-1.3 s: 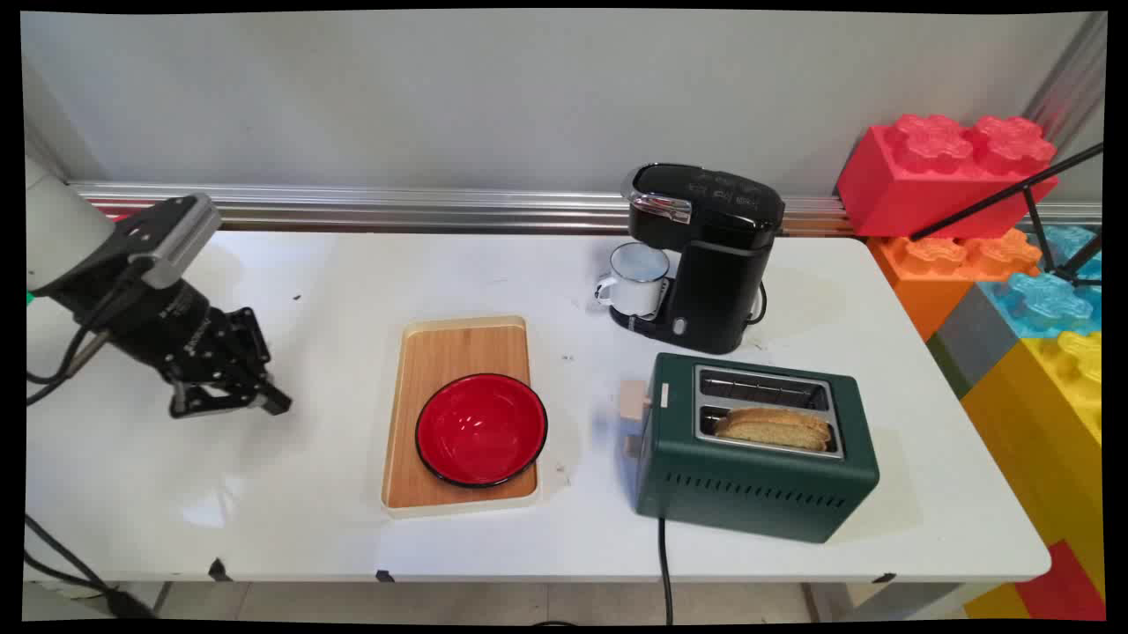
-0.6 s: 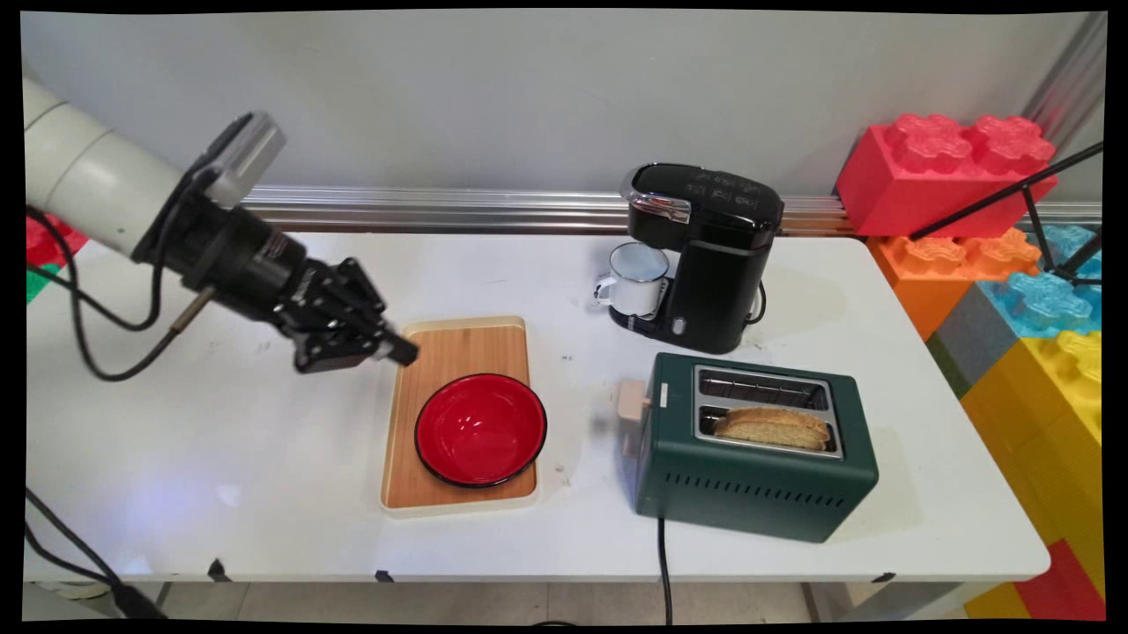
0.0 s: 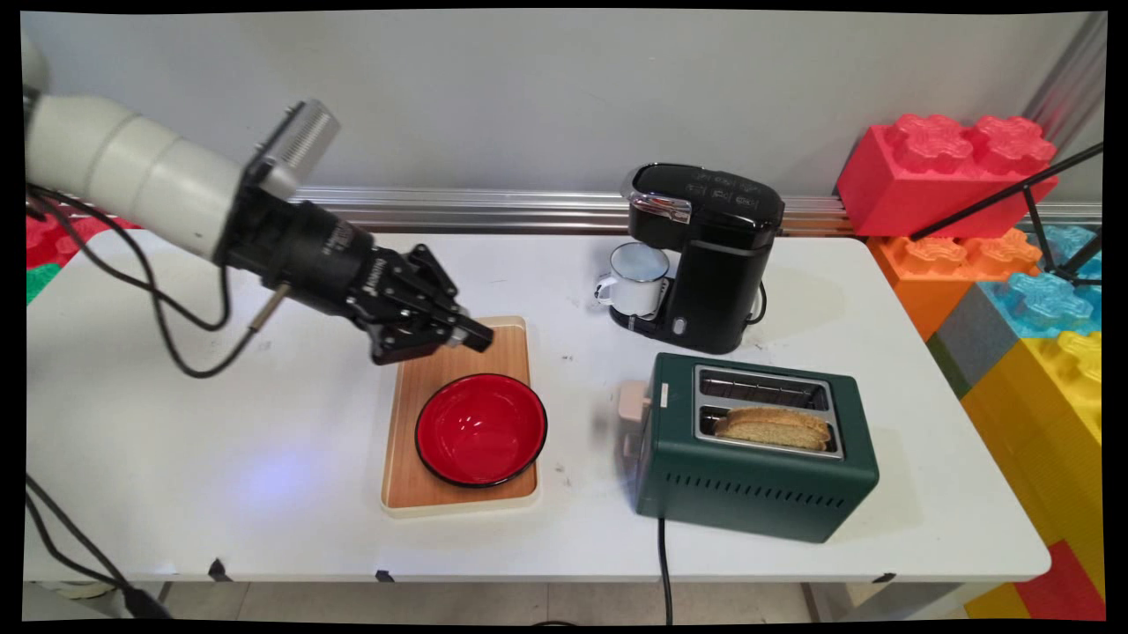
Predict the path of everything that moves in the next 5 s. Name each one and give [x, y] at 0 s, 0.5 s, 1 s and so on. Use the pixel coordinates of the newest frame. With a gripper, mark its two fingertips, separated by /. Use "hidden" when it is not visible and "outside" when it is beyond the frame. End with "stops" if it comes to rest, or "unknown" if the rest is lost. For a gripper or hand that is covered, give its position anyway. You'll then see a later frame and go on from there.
beige toaster lever: [631, 400] [631, 400] [631, 400] [631, 401] [631, 402] [629, 407] [628, 413] [626, 419] stops
black robot gripper: [481, 345]/[490, 335] [542, 361]/[551, 350] [603, 377]/[612, 366] [619, 389]/[628, 380] [632, 400]/[641, 392] [629, 405]/[637, 396] [630, 410]/[638, 401] [627, 415]/[636, 406] stops

